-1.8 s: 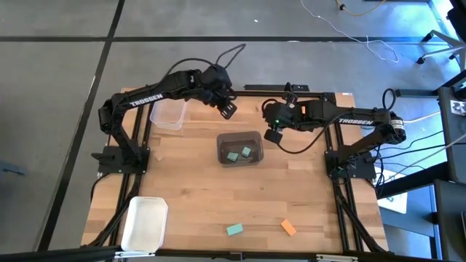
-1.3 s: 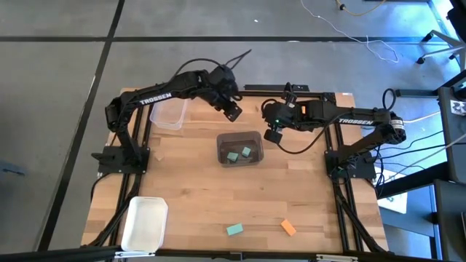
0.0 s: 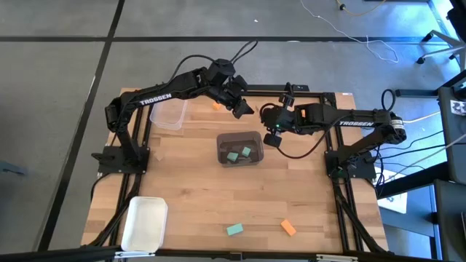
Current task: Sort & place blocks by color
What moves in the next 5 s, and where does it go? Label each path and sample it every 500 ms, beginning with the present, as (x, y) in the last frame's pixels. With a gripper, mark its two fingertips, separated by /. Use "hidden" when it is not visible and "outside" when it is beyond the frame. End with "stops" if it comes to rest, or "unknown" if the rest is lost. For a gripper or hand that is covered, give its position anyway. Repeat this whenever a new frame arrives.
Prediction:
robot's left gripper: (252, 109)/(254, 111) (251, 101)/(253, 104) (251, 102)/(254, 104) (252, 103)/(254, 105) (253, 110)/(255, 113) (254, 113)/(256, 117) (256, 118)/(256, 123) (253, 119)/(254, 125) (254, 123)/(253, 132) (256, 111)/(255, 121) (259, 112)/(258, 122)

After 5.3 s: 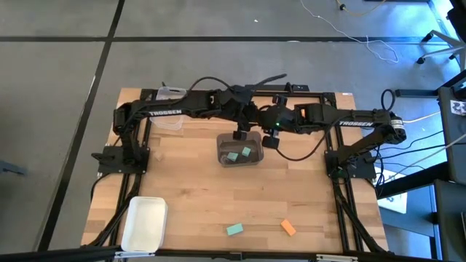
large wooden block: hidden hidden hidden hidden hidden hidden hidden hidden (251, 115) (234, 110) hidden
robot's left gripper: (260, 114)/(259, 123) (260, 114)/(259, 124) (261, 114)/(259, 124) (261, 114)/(259, 124) (263, 117)/(261, 126) (263, 115)/(261, 125) (263, 118)/(262, 124) (262, 120)/(261, 126) (251, 113)/(250, 119) (222, 101)/(224, 107) (185, 99)/(190, 103)
robot's right gripper: (260, 123)/(262, 116) (260, 123)/(262, 116) (260, 123)/(262, 116) (260, 123)/(262, 116) (260, 123)/(262, 116) (260, 124)/(262, 117) (260, 124)/(262, 117) (259, 126)/(262, 115) (262, 124)/(265, 112) (273, 117)/(276, 104) (274, 116)/(277, 103)

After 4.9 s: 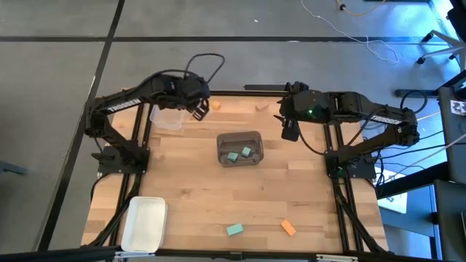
robot's left gripper: (189, 96)/(194, 100) (187, 132)/(190, 137) (174, 171)/(178, 176) (142, 206)/(146, 211) (142, 224)/(146, 228) (145, 224)/(149, 228) (141, 223)/(148, 229) (150, 215)/(158, 220) (155, 166)/(163, 169) (156, 156)/(166, 155) (158, 161)/(167, 157)

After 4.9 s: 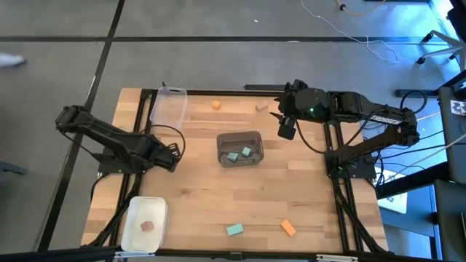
robot's left gripper: (156, 161)/(166, 157) (161, 151)/(169, 147) (159, 152)/(167, 148) (151, 163)/(160, 159) (153, 159)/(161, 154) (153, 154)/(161, 148) (155, 155)/(163, 150) (160, 153)/(165, 151) (174, 149)/(180, 149) (180, 168)/(184, 172) (147, 211)/(151, 216)

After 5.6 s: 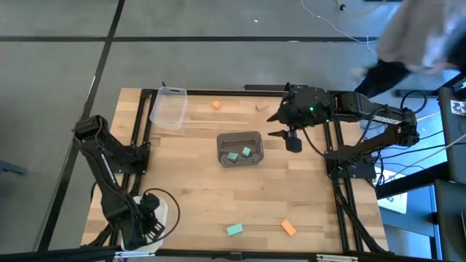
rectangular wooden block: (261, 106) (261, 106) (261, 106) (261, 106) (261, 106) (261, 106) (261, 106) (261, 106) (259, 103) (254, 98) (239, 103)
robot's left gripper: (149, 221)/(153, 224) (151, 216)/(155, 220) (153, 216)/(160, 221) (154, 217)/(162, 222) (154, 191)/(163, 195) (167, 155)/(176, 160) (172, 139)/(180, 143) (173, 135)/(182, 139) stops
robot's right gripper: (268, 134)/(267, 122) (269, 139)/(267, 127) (269, 140)/(267, 128) (269, 136)/(268, 124) (271, 123)/(273, 112) (271, 110)/(272, 100) (265, 109)/(263, 100) (265, 109)/(262, 101) (264, 112)/(262, 104) (259, 103)/(259, 98) (245, 104)/(244, 98)

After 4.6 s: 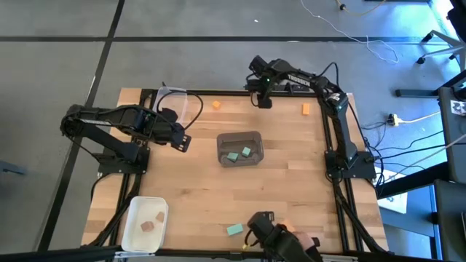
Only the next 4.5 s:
rectangular wooden block: (253, 98) (235, 105) (206, 148) (203, 143) (200, 137) hidden hidden hidden hidden hidden
robot's left gripper: (173, 135)/(182, 139) (173, 131)/(182, 135) (170, 131)/(179, 135) (174, 138)/(183, 142) (185, 137)/(193, 141) (185, 136)/(194, 139) (185, 135)/(193, 138) stops
robot's right gripper: (258, 100)/(258, 95) (241, 109)/(239, 104) (211, 150)/(207, 144) (205, 152)/(201, 146) (197, 141)/(195, 135) (196, 136)/(194, 130) stops

